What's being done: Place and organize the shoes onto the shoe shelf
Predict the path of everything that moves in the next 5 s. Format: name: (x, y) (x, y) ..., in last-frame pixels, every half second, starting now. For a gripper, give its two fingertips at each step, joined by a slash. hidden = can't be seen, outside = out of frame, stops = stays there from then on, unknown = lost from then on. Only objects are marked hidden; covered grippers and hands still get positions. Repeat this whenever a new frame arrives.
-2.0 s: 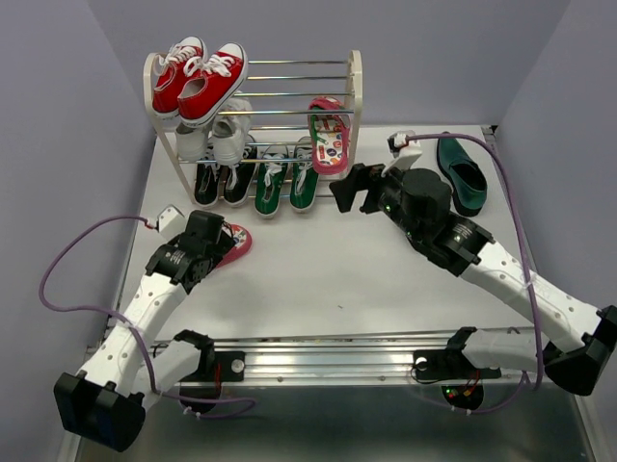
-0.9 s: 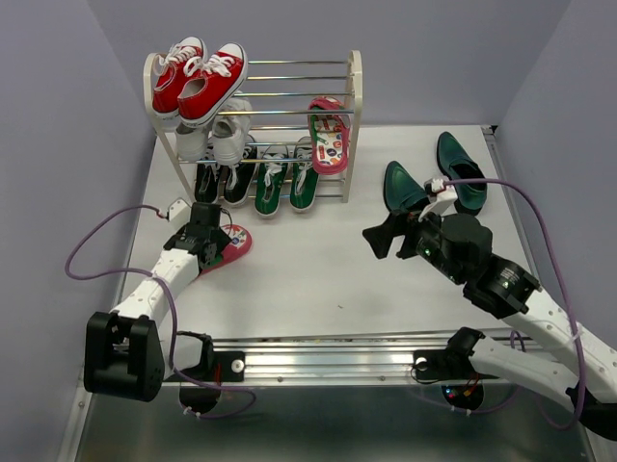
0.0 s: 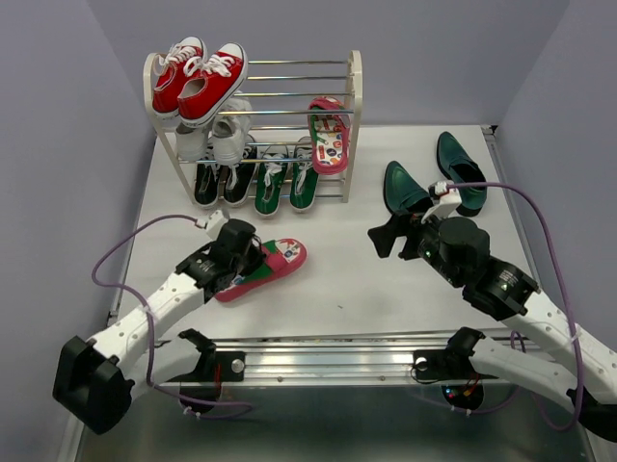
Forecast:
pink patterned slipper: (260, 270) (320, 262) (335, 259) (337, 259) (337, 259) (337, 258) (336, 255) (330, 248) (306, 233) (280, 203) (270, 172)
robot's left gripper: (263, 254)/(263, 254) (326, 245)/(326, 245) (340, 249)/(363, 232) (317, 239)/(350, 240) (295, 237)/(322, 251) (310, 240)/(332, 255) (326, 245)/(326, 245) (318, 233)/(318, 233) (284, 231)/(284, 231) (247, 199)/(247, 199) (251, 172)/(251, 172)

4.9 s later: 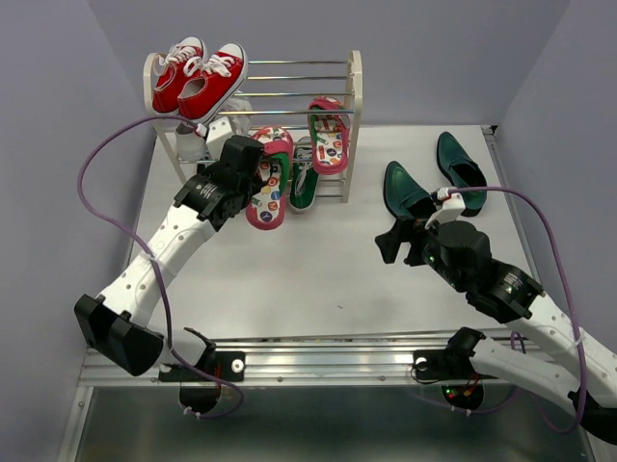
pink patterned slipper: (270, 178) (273, 150) (276, 137) (279, 132) (283, 134) (283, 132) stops
robot's left gripper: (250, 178)/(250, 178) (253, 150)/(253, 150) (257, 138)/(257, 138) (260, 134)/(260, 134) (265, 139)/(265, 139) (264, 135)/(264, 135) (254, 140)/(277, 123) (247, 147)/(273, 128) (222, 219)/(248, 199) (206, 248)/(232, 226) (208, 253)/(234, 231)
robot's right gripper: (376, 237)/(408, 233) (377, 236)/(410, 233) (380, 233)/(414, 231) (385, 232)/(419, 230) (388, 231)/(423, 229) (388, 231)/(423, 229) (387, 233)/(422, 231) (372, 239)/(405, 234) (303, 214)/(325, 206) (283, 180)/(294, 178) (286, 164)/(297, 162)

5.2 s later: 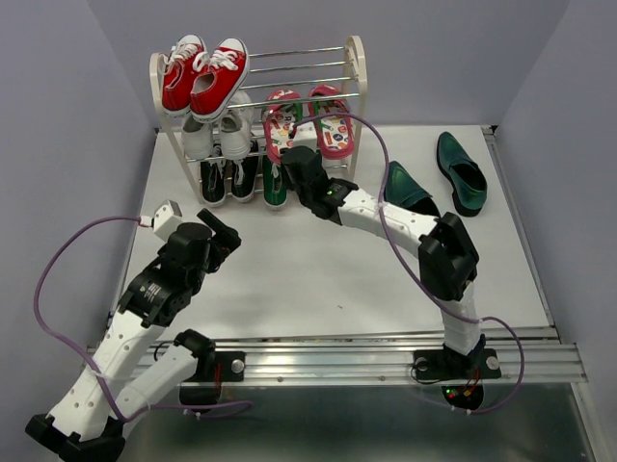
green loafer: (412, 206) (412, 206) (412, 206) (412, 206) (412, 206) (384, 217) (355, 229) (355, 229) (355, 229) (355, 229) (365, 221)
robot's left gripper: (208, 253)/(235, 231) (211, 254)/(237, 233) (231, 258)/(257, 240) (243, 260)/(268, 243) (246, 261)/(272, 244) (261, 249)/(288, 234) (312, 247)/(340, 239) (342, 258)/(368, 250) (344, 263)/(358, 257) (344, 264)/(358, 259) (347, 265)/(347, 265)
robot's right gripper: (287, 167)/(299, 166) (302, 191)/(336, 186) (376, 240)/(412, 244) (427, 218)/(460, 230) (436, 222)/(438, 222) (399, 231)/(399, 231) (362, 252)/(364, 253) (379, 239)/(407, 254) (412, 230)/(444, 248) (424, 229)/(456, 247) (429, 230)/(462, 249)

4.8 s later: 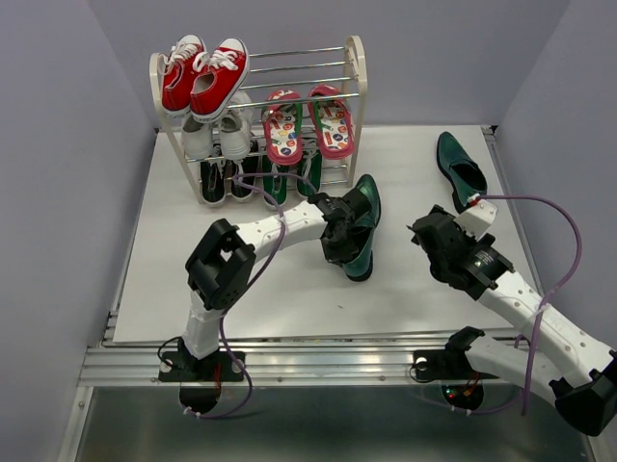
green loafer: (361, 227) (371, 211) (307, 117) (270, 69) (264, 65) (273, 78) stops
green loafer: (462, 174) (462, 174) (462, 174) (462, 174) (462, 174) (462, 174) (462, 174) (462, 174) (462, 174) (461, 175) (471, 150)
robot's left gripper: (345, 265)/(345, 265) (343, 247)/(343, 247) (302, 161)/(302, 161) (254, 135)/(254, 134) (253, 125)/(255, 124) (238, 105)/(264, 87) (234, 99)/(265, 78) (210, 167)/(244, 153) (203, 230)/(236, 220) (206, 230)/(239, 218) (210, 224)/(243, 213)
robot's right gripper: (428, 230)/(460, 249) (435, 229)/(468, 249) (441, 230)/(473, 251) (440, 231)/(472, 251) (439, 231)/(472, 251) (440, 231)/(473, 251) (435, 229)/(469, 247) (455, 200)/(485, 219) (481, 174)/(504, 195) (476, 195)/(487, 207) (488, 195)/(489, 196)

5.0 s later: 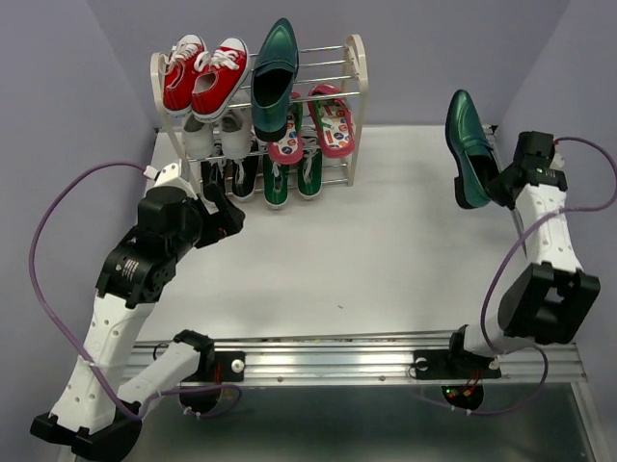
green loafer: (471, 150) (474, 74) (386, 63) (330, 59) (316, 63) (319, 63) (319, 63) (304, 58) (335, 46) (324, 53) (323, 58)
robot's left gripper: (210, 224)/(243, 213) (216, 217)/(249, 208) (221, 203)/(254, 193) (228, 186)/(261, 176) (227, 181)/(259, 171) (227, 181)/(260, 170) (223, 181)/(256, 170) (214, 185)/(247, 172) (200, 189)/(234, 174) stops
robot's right gripper: (488, 195)/(489, 196) (487, 136)/(488, 137) (366, 118)/(367, 119) (368, 102)/(369, 103) (353, 115)/(354, 116) (360, 111)/(364, 115) (365, 97)/(371, 105) (338, 92)/(344, 99) (369, 89)/(372, 94) (369, 80)/(373, 87) (362, 84)/(367, 92)

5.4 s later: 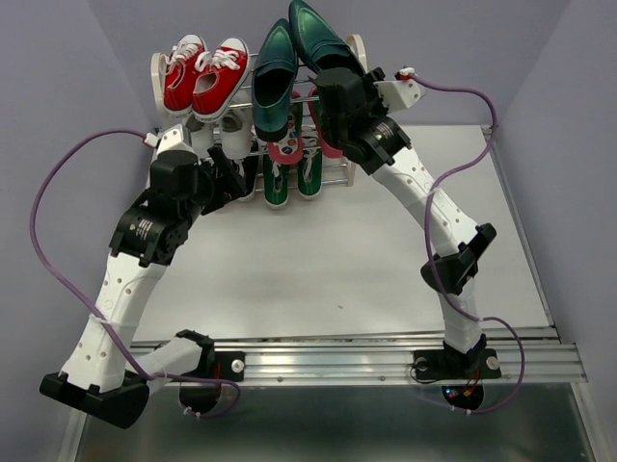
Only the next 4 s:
robot's left gripper: (209, 193)/(242, 179) (213, 193)/(246, 179) (234, 165)/(266, 152) (260, 130)/(282, 121) (265, 109)/(283, 103) (255, 126)/(288, 114) (235, 194)/(268, 183) (218, 237)/(247, 219) (218, 239)/(245, 218)
robot's right gripper: (366, 78)/(373, 90) (340, 53)/(359, 84) (312, 63)/(338, 89) (325, 73)/(357, 96) (368, 113)/(402, 132) (391, 161)/(427, 177) (408, 210)/(440, 224) (409, 223)/(441, 236) (415, 217)/(447, 232)

